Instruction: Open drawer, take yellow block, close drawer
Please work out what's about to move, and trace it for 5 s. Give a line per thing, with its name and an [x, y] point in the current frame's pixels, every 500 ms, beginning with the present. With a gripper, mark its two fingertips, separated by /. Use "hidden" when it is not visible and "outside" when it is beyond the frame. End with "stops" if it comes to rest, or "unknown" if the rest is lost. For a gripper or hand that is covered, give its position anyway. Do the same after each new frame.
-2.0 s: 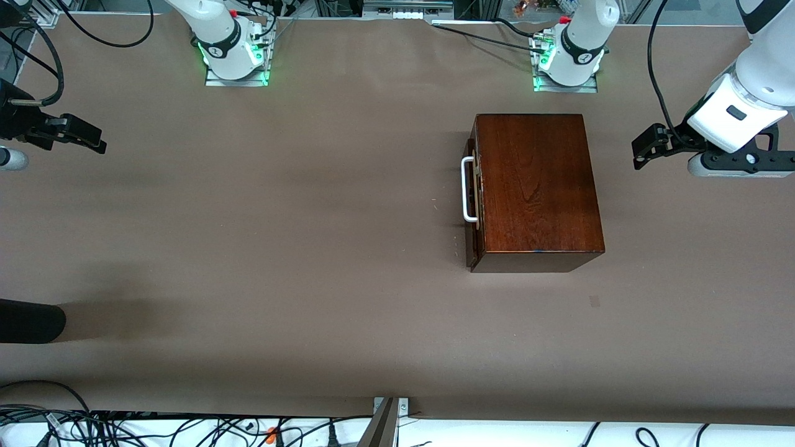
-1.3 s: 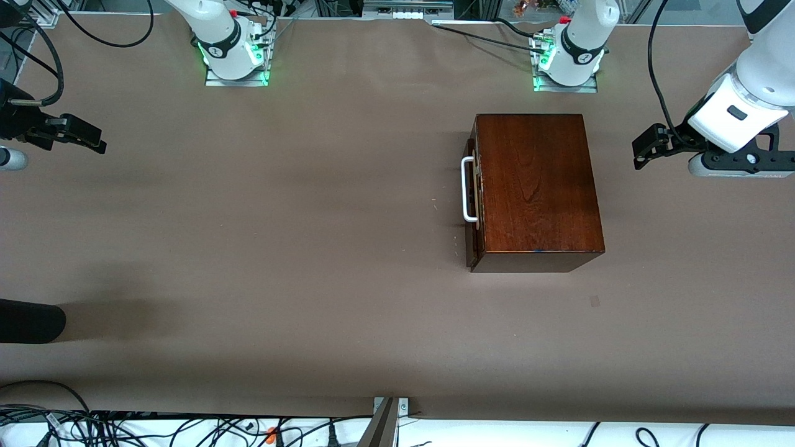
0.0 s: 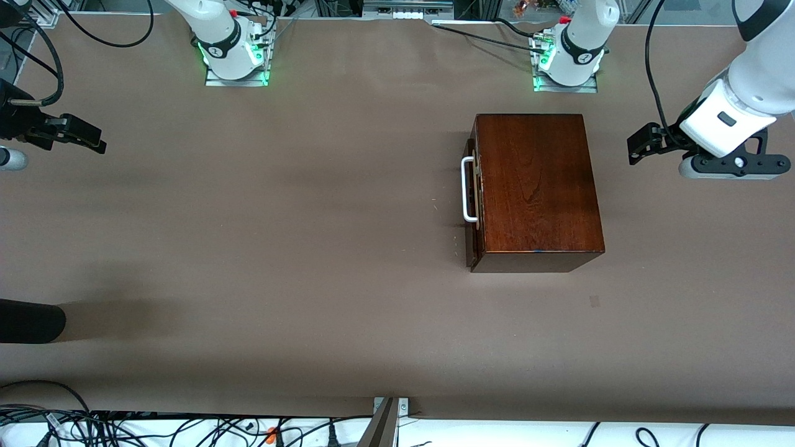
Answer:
wooden drawer with white handle: [522, 190] [522, 190] [522, 190] [522, 190] [522, 190] [522, 190] [522, 190] [522, 190] [516, 190] [505, 190] [496, 190]
robot's left gripper: [632, 160]/[682, 161] [620, 153]/[669, 155] [555, 171]/[601, 178] [462, 173]/[504, 179] [437, 167]/[475, 173] [434, 173]/[470, 177] [434, 179]/[469, 182] [431, 183]/[465, 186] [429, 187]/[463, 190] [413, 185]/[446, 188] [404, 188]/[437, 190]

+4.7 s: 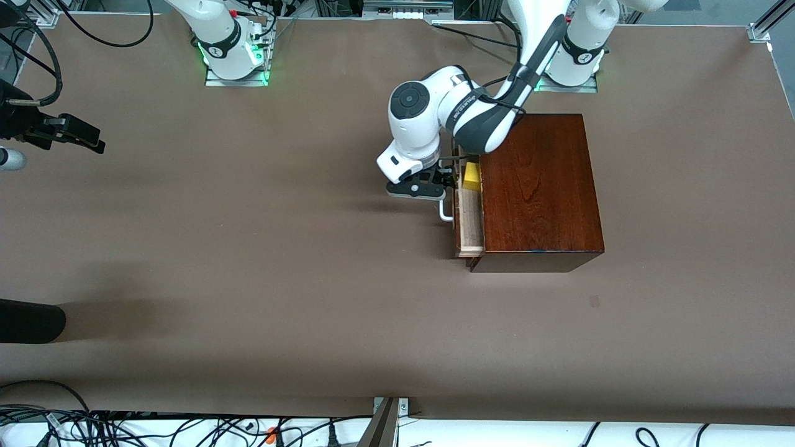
wooden drawer with white handle: [501, 190] [492, 190] [484, 190] [480, 190] stops
yellow block: [473, 175] [466, 175] [458, 175] [452, 176] stops
robot's left gripper: [408, 186]/[442, 189] [401, 188]/[435, 190] [390, 188]/[424, 190] [384, 187]/[419, 189] [386, 180]/[422, 180] [440, 186]/[484, 186] [559, 182]/[607, 192] [632, 173]/[683, 181] [641, 171]/[691, 176] [647, 169]/[698, 173] [646, 170]/[697, 172]
robot's right gripper: [52, 145]/[101, 149] [51, 145]/[100, 149] [51, 145]/[100, 149] [51, 145]/[100, 149] [50, 145]/[100, 149] [51, 145]/[100, 149] [139, 128]/[179, 148] [276, 98]/[297, 134] [391, 100]/[393, 138] [452, 125]/[448, 160] [453, 150]/[449, 183]

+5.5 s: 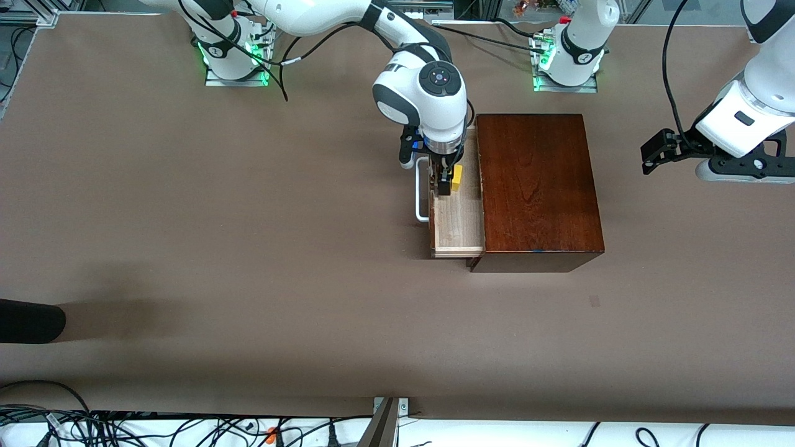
yellow block: [450, 176] [454, 171] [430, 162] [336, 165] [238, 177] [167, 186] [116, 193] [126, 193] [136, 194] [138, 189] [142, 188]
robot's left gripper: [646, 170]/[697, 172] [646, 170]/[697, 172] [646, 169]/[697, 171] [645, 169]/[696, 171] [621, 161]/[671, 167] [524, 139]/[567, 156] [429, 140]/[458, 170] [417, 149]/[426, 187] [400, 163]/[394, 196] [407, 172]/[400, 204] [420, 174]/[414, 207]
robot's right gripper: [450, 160]/[447, 191] [454, 170]/[452, 188] [450, 147]/[448, 168] [332, 161]/[343, 183] [190, 164]/[211, 178] [113, 179]/[137, 185] [106, 193]/[128, 195] [119, 199]/[139, 198] [127, 197]/[146, 196] [126, 190]/[145, 189] [122, 195]/[152, 194]

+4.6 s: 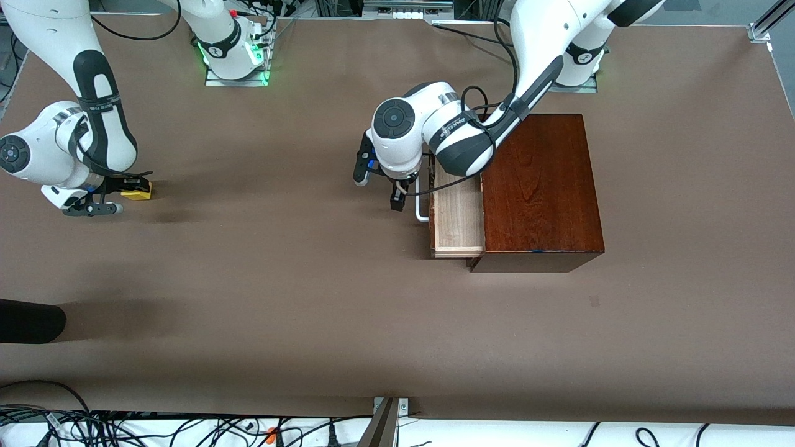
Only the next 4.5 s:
wooden drawer with white handle: [477, 190] [486, 190] [498, 190] [511, 190] [519, 190] stops
robot's left gripper: [409, 172]/[402, 204] [422, 175]/[416, 208] [443, 184]/[441, 218] [456, 189]/[456, 224] [451, 183]/[452, 219] [485, 167]/[509, 202] [588, 184]/[634, 211] [651, 169]/[703, 175] [659, 155]/[710, 157] [658, 155]/[709, 159]
robot's right gripper: [127, 190]/[146, 189] [120, 197]/[151, 195] [92, 209]/[126, 208] [66, 207]/[105, 204] [57, 176]/[103, 175] [45, 155]/[94, 156] [41, 149]/[92, 150] stops

